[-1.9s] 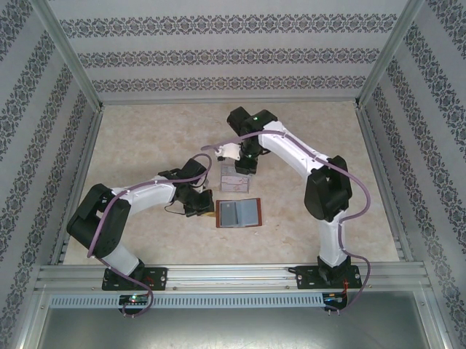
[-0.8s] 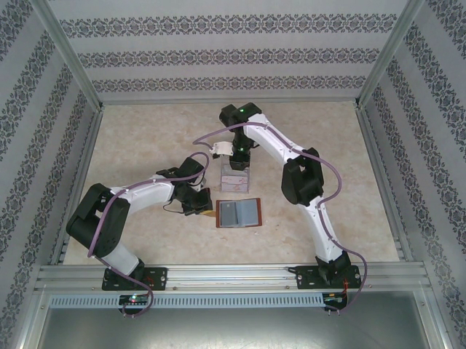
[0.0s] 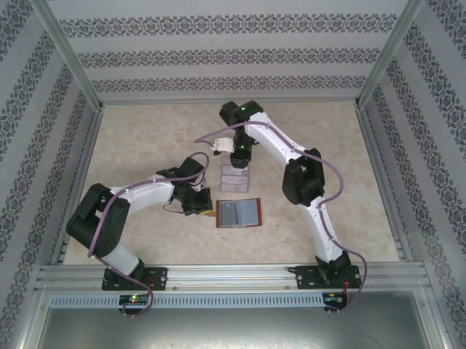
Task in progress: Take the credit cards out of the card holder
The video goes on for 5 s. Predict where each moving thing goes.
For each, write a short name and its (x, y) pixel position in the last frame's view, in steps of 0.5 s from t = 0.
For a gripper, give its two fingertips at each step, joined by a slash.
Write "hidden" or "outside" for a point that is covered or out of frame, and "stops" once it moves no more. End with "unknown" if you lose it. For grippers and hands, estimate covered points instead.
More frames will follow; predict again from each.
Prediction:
black credit card: (229, 214) (229, 214) (229, 214) (229, 214) (229, 214) (229, 214) (229, 214) (229, 214) (231, 214) (235, 214) (238, 214)
robot's left gripper: (210, 210)/(210, 210) (214, 207)/(214, 207) (218, 207)/(218, 207) stops
robot's right gripper: (240, 166)/(240, 162) (237, 163)/(240, 159) (233, 183)/(234, 182) (230, 191)/(232, 192) (226, 206)/(230, 207) (227, 209)/(233, 210) (227, 210)/(234, 211) (228, 211)/(240, 212) (229, 211)/(242, 212) (235, 212)/(248, 212) (241, 211)/(254, 211)

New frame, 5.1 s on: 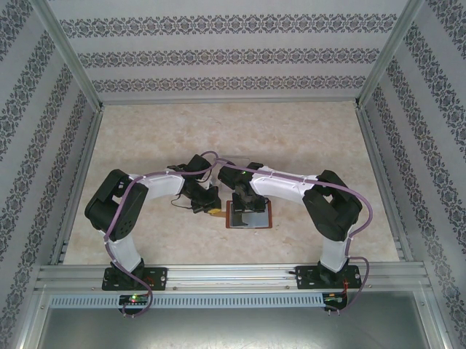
brown card holder with clear sleeves: (248, 214) (248, 214) (244, 214) (240, 214) (236, 214) (238, 214) stops
black credit card: (239, 214) (239, 214) (235, 214) (231, 214) (226, 214) (229, 214) (231, 214) (231, 214) (232, 214) (235, 214) (237, 213)
robot's right gripper: (242, 211)/(255, 210) (247, 209)/(248, 209) (236, 208)/(238, 208) (241, 209)/(253, 208) (246, 212)/(264, 209) (251, 213)/(270, 209) (241, 207)/(251, 206) (232, 210)/(238, 210) (231, 211)/(237, 212) (231, 211)/(242, 212) (234, 208)/(245, 210)

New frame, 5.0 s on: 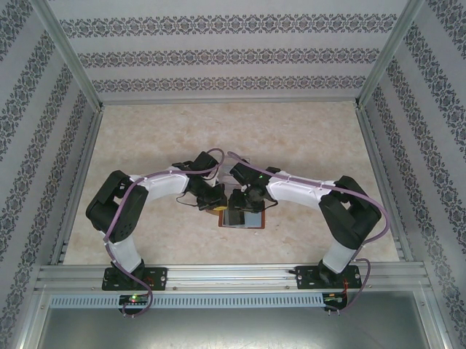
robot's right gripper: (234, 208)/(244, 210) (236, 210)/(244, 211) (236, 211)/(243, 213) (237, 211)/(240, 212) (237, 211)/(240, 212) (238, 210)/(241, 212) (240, 208)/(241, 209) (243, 209)/(243, 209) (254, 208)/(254, 208) (250, 208)/(250, 208) (240, 207)/(242, 208)

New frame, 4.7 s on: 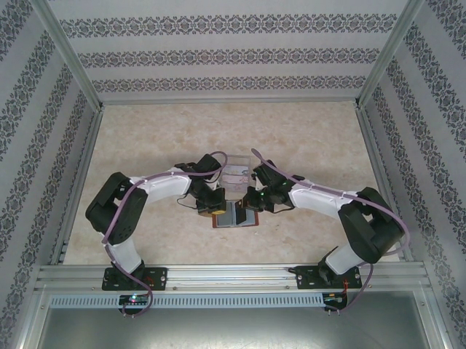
black credit card: (241, 212) (240, 212) (239, 212) (242, 209) (247, 204) (248, 188) (249, 173) (240, 158) (237, 159) stops
robot's left gripper: (224, 212)/(224, 212) (223, 211)/(224, 210) (223, 212)/(224, 212) (223, 212)/(224, 212) (223, 212)/(224, 212) (220, 214)/(221, 214) (215, 217)/(216, 217) (210, 216)/(211, 216) stops
robot's right gripper: (244, 206)/(244, 206) (239, 209)/(242, 210) (240, 210)/(241, 210) (247, 204)/(247, 204) (249, 201)/(249, 201) (256, 200)/(256, 200) (251, 171)/(251, 171) (239, 152)/(239, 152) (238, 157)/(238, 157) (237, 161)/(237, 161) (237, 163)/(237, 159)

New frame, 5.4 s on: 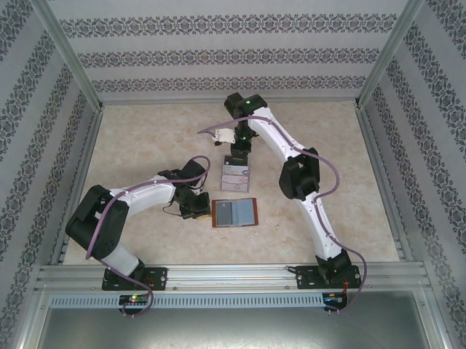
robot's left gripper: (207, 215)/(207, 215) (207, 215)/(208, 215) (210, 213)/(211, 213) (214, 215)/(215, 215) stops
robot's right gripper: (237, 157)/(238, 152) (236, 146)/(237, 140) (241, 148)/(243, 147) (234, 175)/(235, 175) (227, 195)/(230, 195) (222, 208)/(227, 209) (222, 213)/(228, 214) (224, 213)/(233, 213) (227, 214)/(240, 213) (230, 214)/(244, 213) (232, 213)/(246, 212)

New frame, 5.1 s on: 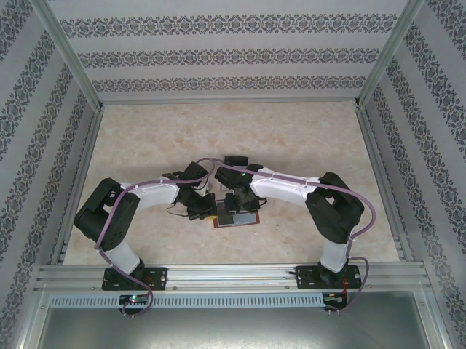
black credit card: (226, 214) (226, 214) (226, 214) (227, 214) (227, 214) (227, 214) (227, 214) (228, 213) (229, 213) (233, 212) (237, 212)
robot's right gripper: (233, 212)/(247, 211) (240, 210)/(243, 210) (245, 213)/(245, 213) (249, 215)/(249, 215) (250, 214)/(258, 213) (255, 210)/(261, 209) (232, 208)/(236, 209) (228, 208)/(233, 209) (228, 209)/(235, 210) (231, 208)/(240, 209) (234, 208)/(244, 209)

